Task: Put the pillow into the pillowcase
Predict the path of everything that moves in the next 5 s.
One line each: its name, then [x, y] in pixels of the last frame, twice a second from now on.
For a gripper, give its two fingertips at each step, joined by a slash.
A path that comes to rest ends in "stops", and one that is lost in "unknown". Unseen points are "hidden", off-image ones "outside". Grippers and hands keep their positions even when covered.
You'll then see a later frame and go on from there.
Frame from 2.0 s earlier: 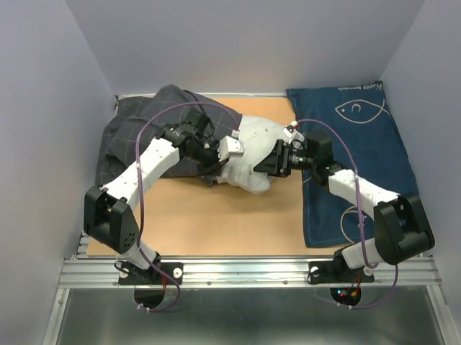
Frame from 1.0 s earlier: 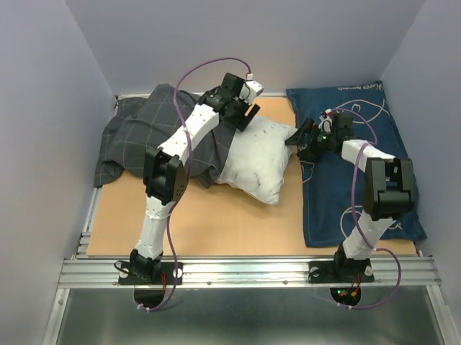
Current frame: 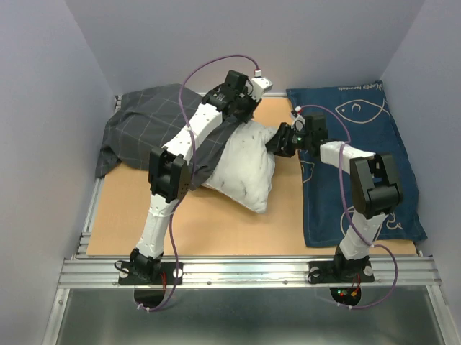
white pillow: [215, 147] [223, 133] [228, 138] [229, 139] [225, 142] [207, 165] [205, 163] [201, 160] [197, 149] [219, 133] [232, 122]
dark grey checked pillowcase: [165, 133] [195, 108] [201, 107] [197, 105] [191, 113] [151, 177] [150, 177] [150, 164] [151, 135] [177, 103] [185, 101]
left gripper: [246, 121]/[252, 116] [254, 126]/[266, 120] [192, 160]/[209, 140] [203, 175]/[222, 157] [209, 170]/[217, 163] [230, 172]/[234, 170] [231, 163]/[236, 160] [230, 141]/[234, 137] [250, 116]/[253, 113] [258, 113]/[265, 110] [233, 108]/[243, 89]
right gripper: [266, 145]/[274, 153] [272, 139]/[281, 148] [281, 151]/[295, 163] [282, 169]/[296, 180] [257, 179]/[270, 188] [253, 155]/[256, 160] [252, 152]/[255, 157] [251, 153]/[253, 158] [259, 161]/[262, 171] [284, 143]/[270, 171] [297, 126]/[300, 146]

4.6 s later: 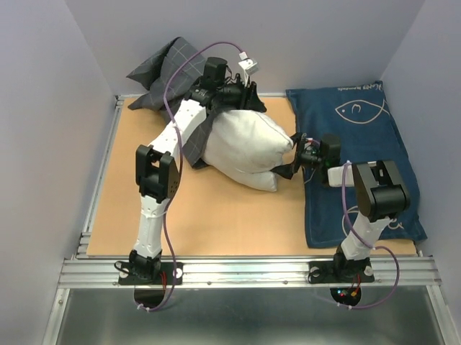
white pillow: [225, 130] [234, 120] [236, 116] [226, 131] [225, 133] [226, 132] [227, 130] [223, 139] stops
dark grey checked pillowcase: [183, 97] [186, 102] [178, 107] [166, 113] [166, 114] [173, 116] [192, 121] [183, 130] [177, 127] stops
left gripper: [259, 113]/[267, 110] [227, 107]/[237, 83] [229, 123]/[244, 99] [229, 122]/[246, 98] [227, 119]/[246, 97] [238, 123]/[255, 105] [273, 131]/[279, 125] [244, 144]/[254, 133] [201, 190]/[223, 162] [205, 195]/[224, 174] [198, 198]/[217, 178]
right gripper: [290, 138]/[272, 170] [299, 123]/[307, 140] [283, 140]/[297, 150] [267, 160]/[280, 166] [270, 153]/[284, 161] [271, 151]/[282, 159] [279, 138]/[286, 146] [271, 148]/[279, 155] [266, 160]/[275, 171] [254, 172]/[267, 183] [253, 167]/[259, 170]

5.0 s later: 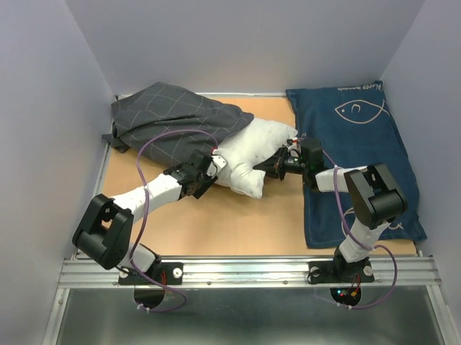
white pillow: [221, 139] [220, 137] [213, 139] [199, 167] [190, 187] [190, 191] [193, 195] [198, 197] [202, 190] [202, 166] [211, 142]
dark grey checked pillowcase: [176, 124] [176, 124] [177, 139] [167, 182] [159, 205] [159, 207] [161, 209] [164, 208] [170, 195] [178, 161] [196, 127]
left gripper: [198, 198]/[217, 178] [202, 189]/[218, 169] [237, 175]/[242, 170] [256, 182]/[262, 179] [232, 156]/[240, 147] [215, 140]/[223, 130] [211, 150]/[217, 144] [214, 150]/[218, 148] [231, 142]/[235, 140] [254, 126]/[258, 123] [265, 133]/[268, 130]
right gripper: [253, 167]/[259, 170] [252, 160]/[257, 162] [262, 147]/[265, 151] [256, 157]/[258, 163] [244, 181]/[246, 185] [242, 191]/[247, 194] [248, 187]/[255, 191] [258, 156]/[271, 166] [254, 152]/[260, 160] [253, 144]/[257, 153] [255, 141]/[258, 146]

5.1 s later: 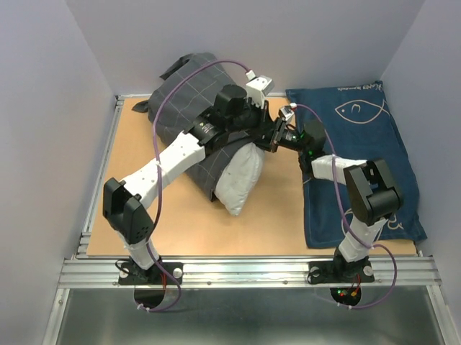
white pillow: [213, 137] [219, 134] [229, 126] [249, 105] [253, 100] [243, 125] [236, 131] [227, 137] [227, 137] [225, 137] [228, 143]
dark grey checked pillowcase: [200, 121] [205, 117] [215, 112] [246, 96] [269, 84] [254, 98] [248, 105] [241, 111] [241, 111] [241, 111] [242, 119]
left gripper: [267, 135]/[270, 132] [275, 123]/[278, 119] [285, 95]/[287, 91] [278, 47]/[280, 43] [230, 53]/[232, 49] [171, 123]/[171, 119] [162, 129]/[163, 126] [158, 136]/[159, 133] [158, 134]/[158, 131] [159, 129]/[137, 109] [175, 159]/[144, 142]
right gripper: [255, 140]/[259, 144] [258, 135]/[261, 141] [261, 116]/[265, 123] [249, 81]/[254, 91] [219, 87]/[224, 98] [192, 149]/[207, 157] [197, 144]/[219, 157] [202, 123]/[221, 141] [199, 132]/[215, 148] [205, 135]/[212, 141] [206, 137]/[212, 142]

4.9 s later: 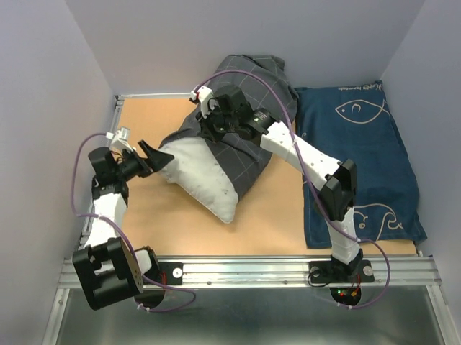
white pillow: [227, 142] [230, 147] [230, 149] [231, 149] [231, 148] [232, 152] [229, 158] [223, 159] [225, 152] [229, 148] [223, 143]
dark grey checked pillowcase: [242, 119] [242, 121] [241, 123] [241, 129] [241, 140] [244, 145] [247, 149] [250, 148] [251, 143] [254, 140] [252, 136]
left gripper: [173, 158]/[142, 141] [184, 165]/[153, 147] [181, 180]/[150, 161] [190, 170]/[169, 158] [179, 149]/[173, 144] [171, 143]/[167, 140] [171, 155]/[161, 147] [156, 161]/[132, 144] [160, 158]/[134, 139] [168, 155]/[147, 136] [153, 160]/[123, 146]
right gripper: [206, 137]/[212, 141] [206, 140]/[212, 144] [205, 145]/[211, 149] [188, 137]/[193, 140] [165, 120]/[168, 124] [165, 135]/[167, 139] [189, 142]/[191, 145] [188, 121]/[190, 124] [199, 96]/[201, 99] [205, 84]/[207, 87] [209, 78]/[211, 81]

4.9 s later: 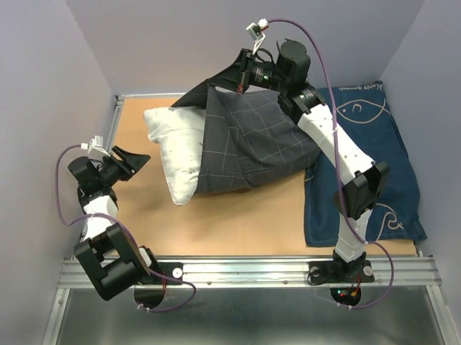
white pillow: [223, 144] [223, 139] [223, 139] [223, 139] [225, 100] [214, 92] [248, 88] [244, 67] [241, 87] [251, 77] [254, 71]
dark grey checked pillowcase: [251, 137] [254, 133] [254, 133] [254, 133] [252, 114] [190, 124] [249, 124] [240, 100] [235, 128] [254, 101] [248, 103]
left gripper: [150, 157]/[117, 147] [168, 170]/[150, 146] [166, 157]/[137, 139] [168, 162]/[149, 140] [173, 102]/[171, 96] [213, 35]/[212, 30] [215, 35]/[214, 30] [204, 6]/[203, 2] [208, 11]/[206, 6] [210, 10]/[209, 6] [212, 2]/[209, 0]
right gripper: [209, 80]/[211, 83] [211, 72]/[213, 75] [211, 72]/[213, 75] [212, 72]/[214, 75] [238, 48]/[241, 53] [274, 26]/[276, 31] [278, 16]/[280, 20] [300, 0]/[304, 1] [297, 2]/[300, 5] [322, 0]/[326, 0] outside

